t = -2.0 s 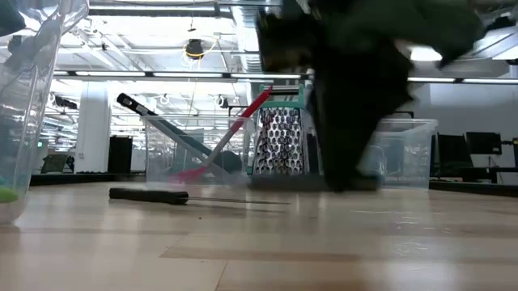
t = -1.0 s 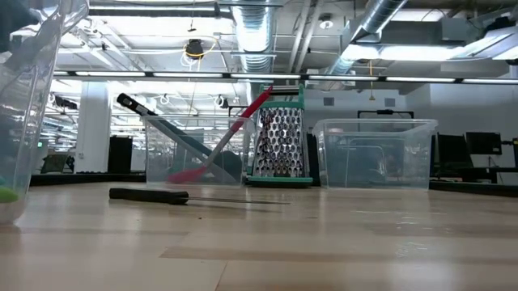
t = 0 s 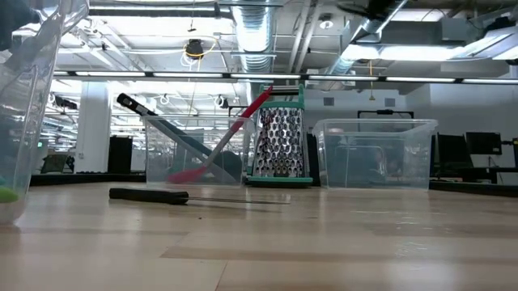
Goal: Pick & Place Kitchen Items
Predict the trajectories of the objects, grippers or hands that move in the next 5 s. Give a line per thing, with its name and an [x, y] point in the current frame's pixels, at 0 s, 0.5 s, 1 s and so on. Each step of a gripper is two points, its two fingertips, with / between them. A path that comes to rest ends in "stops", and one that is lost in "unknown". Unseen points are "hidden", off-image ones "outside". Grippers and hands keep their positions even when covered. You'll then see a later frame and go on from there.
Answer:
black-handled knife: [362, 11] [394, 52] [387, 87] [385, 105] [384, 118] [383, 130] [387, 156] [395, 184] stops
robot's left gripper: [4, 48]/outside [16, 47]/outside [17, 46]/outside [18, 46]/outside [18, 45]/outside [32, 42]/outside [32, 41]/outside [32, 39]/outside [36, 36]/outside stops
robot's right gripper: [367, 13]/[369, 15] [404, 51]/[405, 51] [398, 85]/[398, 84] [398, 102]/[397, 102] [423, 123]/[421, 123] [400, 130]/[399, 129] [397, 131]/[395, 129] [366, 92]/[369, 94] [283, 36]/[287, 47] [189, 92]/[206, 104] [165, 162]/[187, 163]

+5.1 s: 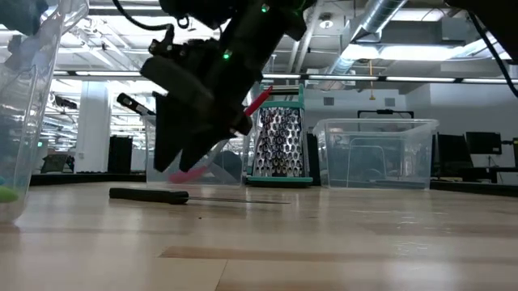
black-handled thin knife: [193, 198] [193, 198] [205, 196] [220, 195] [227, 195] [229, 194] [231, 194] [227, 79] hidden hidden hidden
robot's right gripper: [160, 166]/[182, 166] [158, 184]/[184, 184] [183, 201]/[208, 200] [191, 180]/[212, 178] [172, 173]/[195, 173] [175, 199]/[197, 201] [185, 197]/[190, 198] [181, 97]/[185, 100] outside outside outside

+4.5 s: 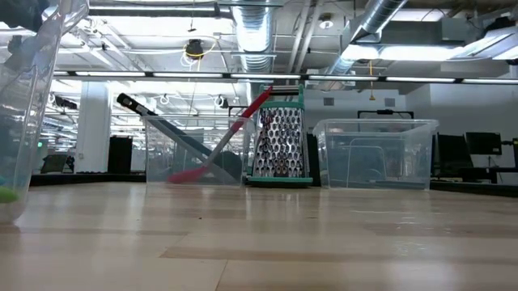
black-handled thin knife: hidden hidden hidden [353, 119] [348, 138] [343, 157] [355, 180] stops
robot's left gripper: [41, 29]/outside [42, 28]/outside [43, 28]/outside [52, 27]/outside [61, 24]/outside [60, 24]/outside outside outside outside outside outside
robot's right gripper: outside outside [349, 67]/[351, 67] [354, 127]/[354, 127] [347, 161]/[348, 160] [345, 161]/[346, 160] [324, 98]/[327, 101] outside outside [391, 11]/[391, 11] [391, 40]/[391, 40]

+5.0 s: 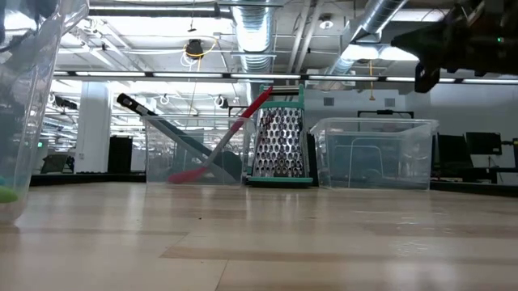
robot's left gripper: outside outside outside outside outside [25, 2]/[23, 1] [74, 26]/[73, 26] [88, 34]/[86, 33] [88, 31]/[87, 30] stops
robot's right gripper: [391, 40]/[391, 40] [394, 44]/[394, 44] [394, 48]/[394, 48] outside [422, 27]/[422, 27] [422, 47]/[422, 47] [423, 59]/[423, 59] stops

